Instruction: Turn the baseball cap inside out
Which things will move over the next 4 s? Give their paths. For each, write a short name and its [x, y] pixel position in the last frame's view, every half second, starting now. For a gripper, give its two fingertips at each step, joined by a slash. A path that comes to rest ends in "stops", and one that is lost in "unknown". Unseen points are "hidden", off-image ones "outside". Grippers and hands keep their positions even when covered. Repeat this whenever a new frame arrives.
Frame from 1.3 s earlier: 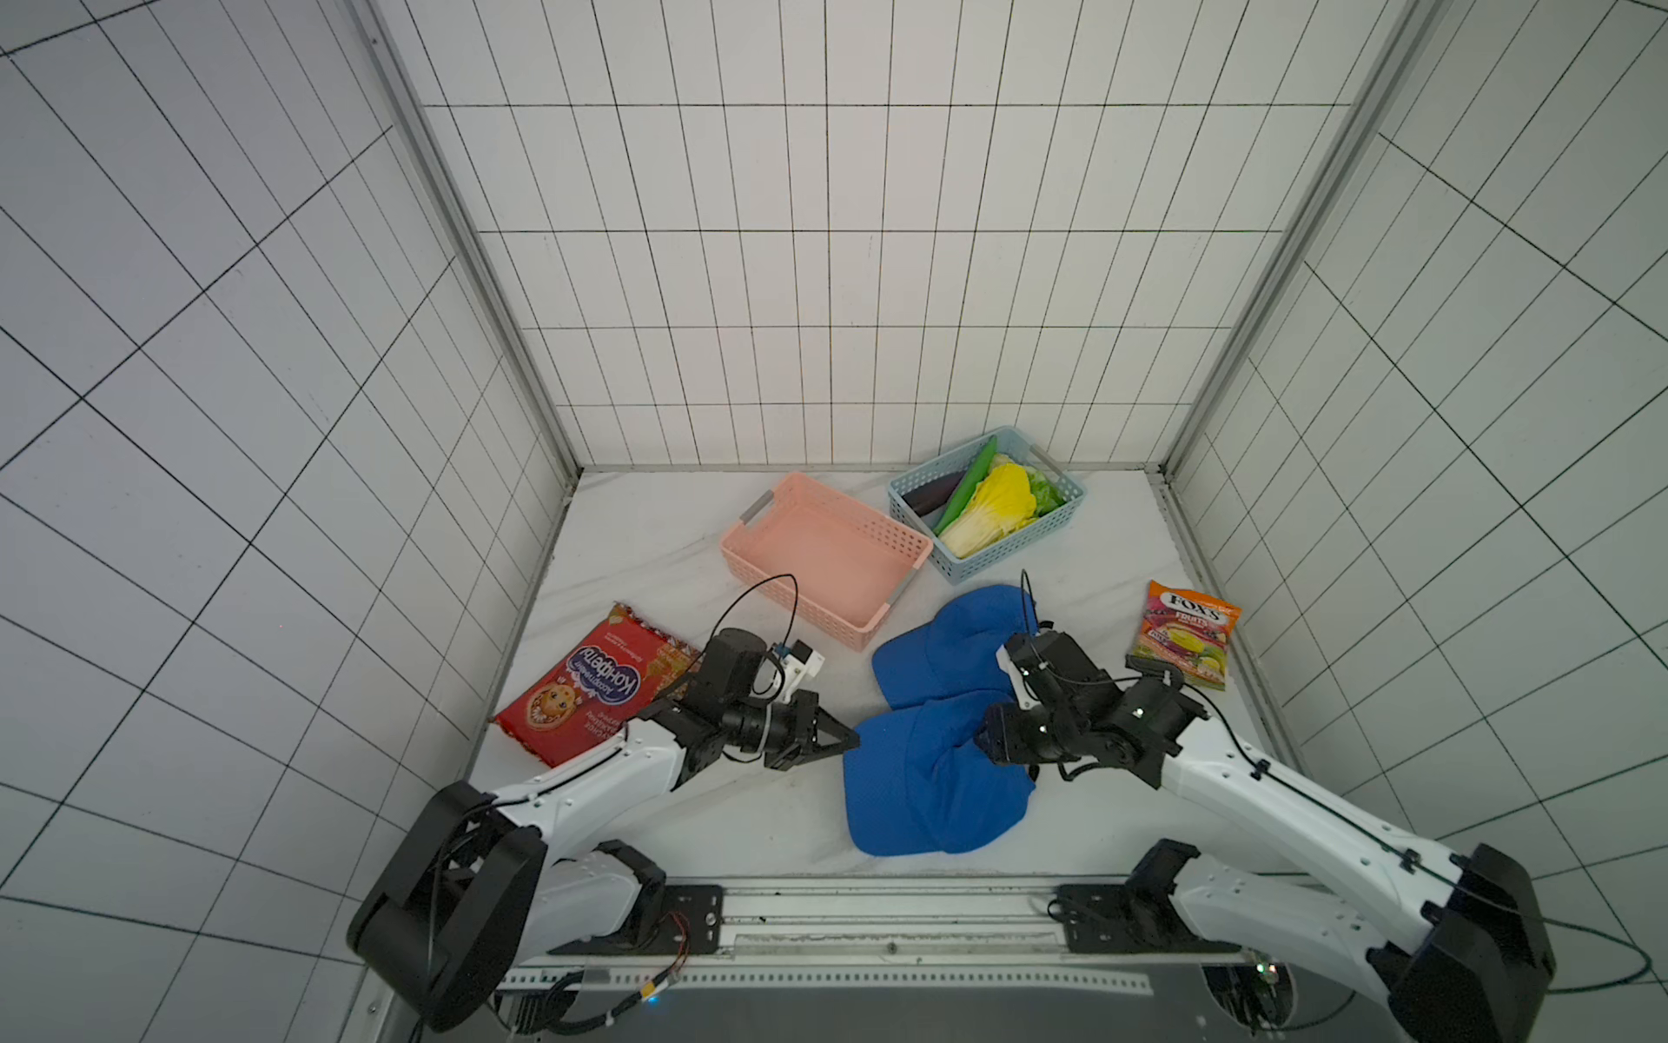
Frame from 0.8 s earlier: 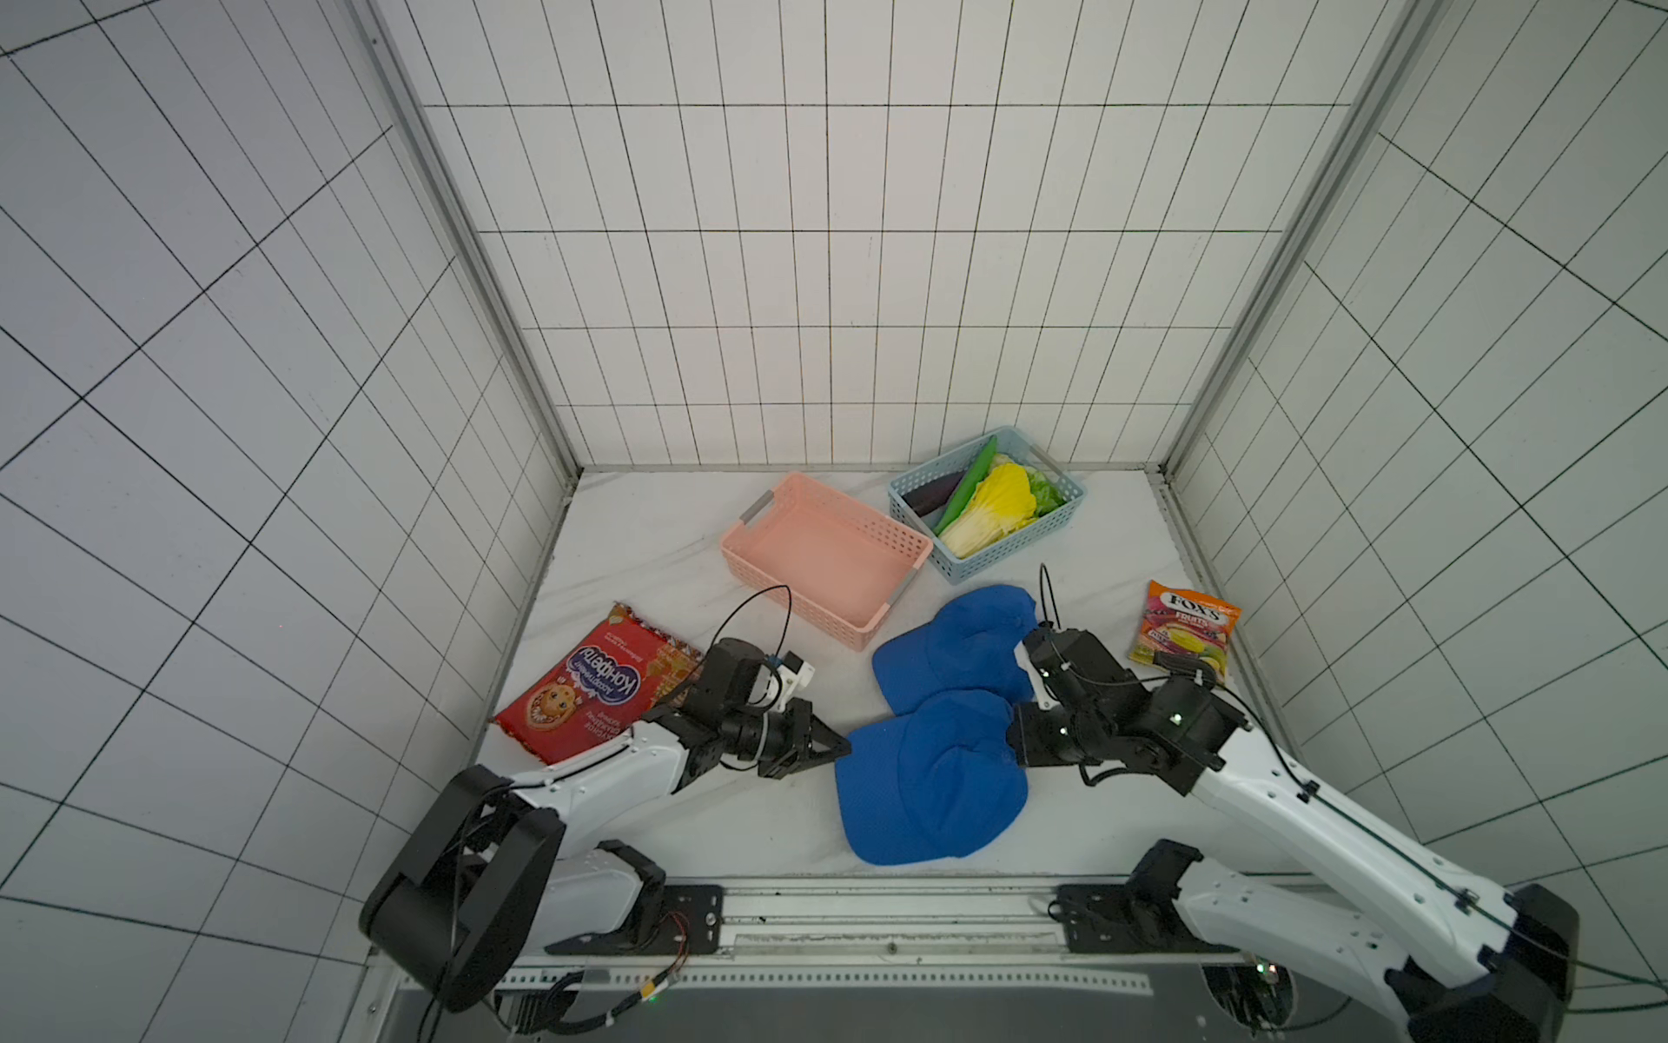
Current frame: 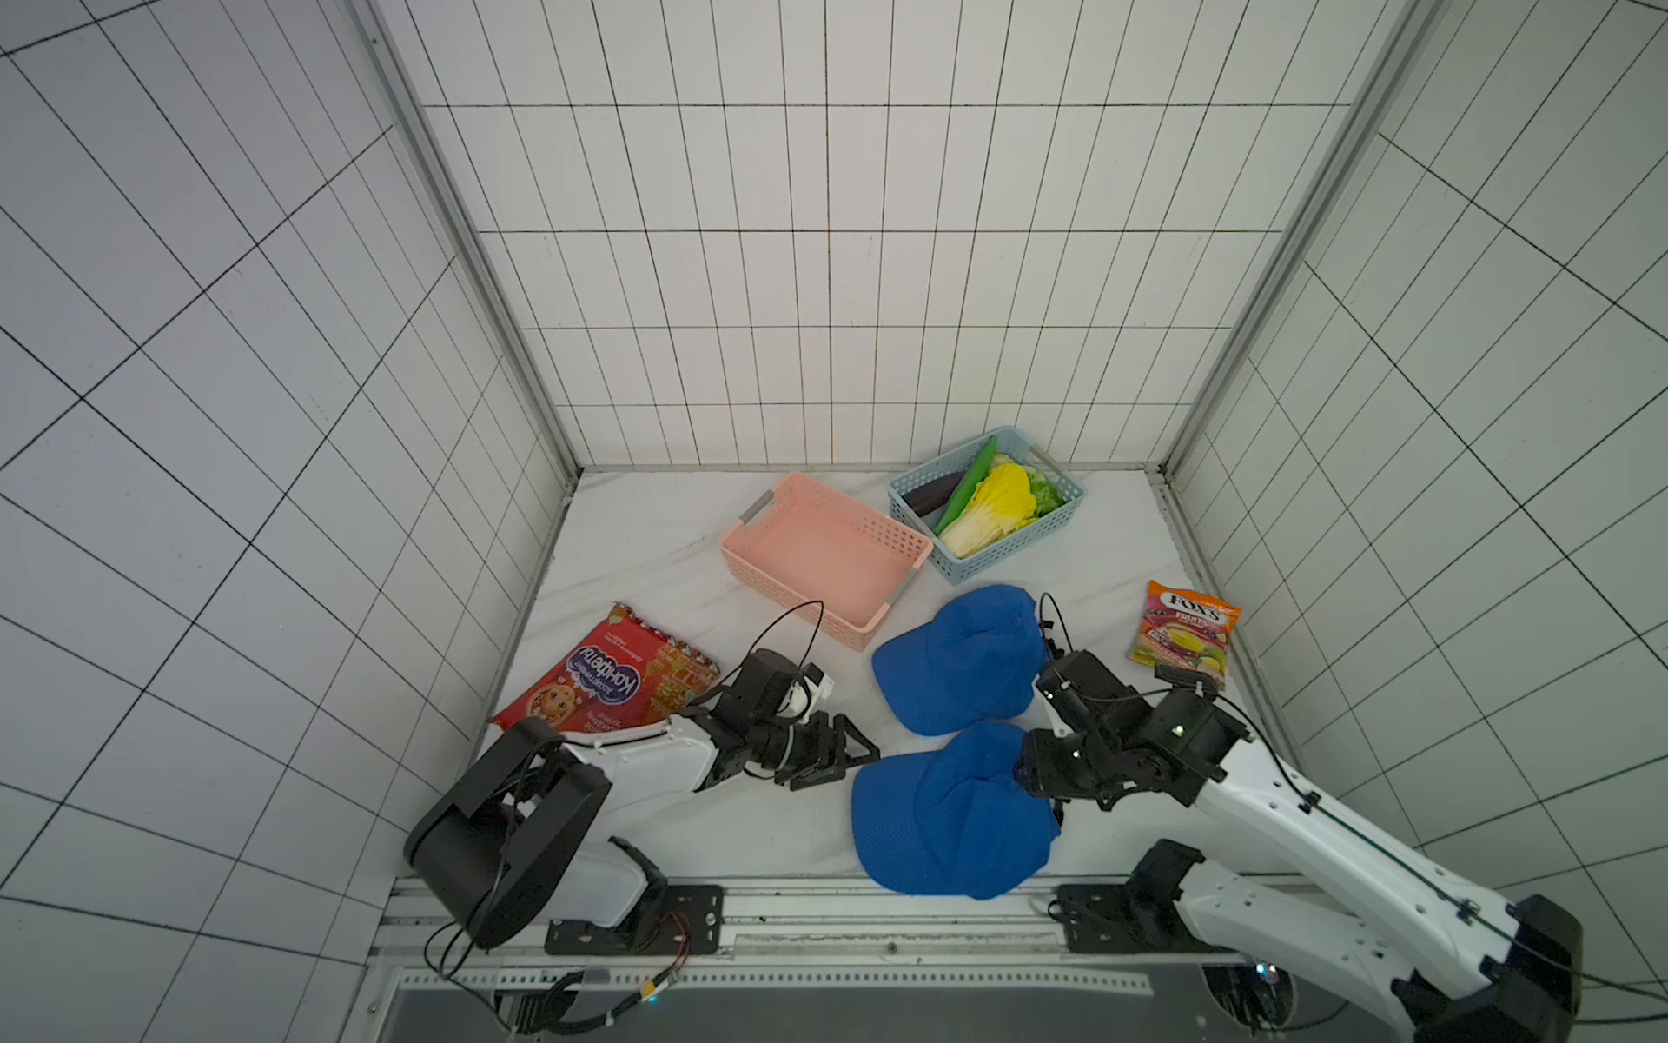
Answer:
blue baseball cap: [956, 814] [959, 814] [1009, 795] [1022, 786] [1035, 777] stops
robot's left gripper: [845, 774]/[877, 759] [848, 815]/[860, 810] [907, 793]/[909, 792] [928, 778]/[930, 778] [904, 751]/[938, 745] [654, 605]/[709, 580] [611, 642]/[672, 621] [611, 597]/[672, 576] [608, 603]/[668, 582]
robot's right gripper: [1014, 775]/[1045, 777] [1014, 779]/[1015, 779] [1074, 755]/[1075, 755] [1099, 726]/[1100, 726] [1095, 678]/[1166, 702] [1151, 616]/[1214, 659] [1138, 647]/[1199, 680] [1090, 602]/[1151, 611] [1085, 599]/[1144, 606]

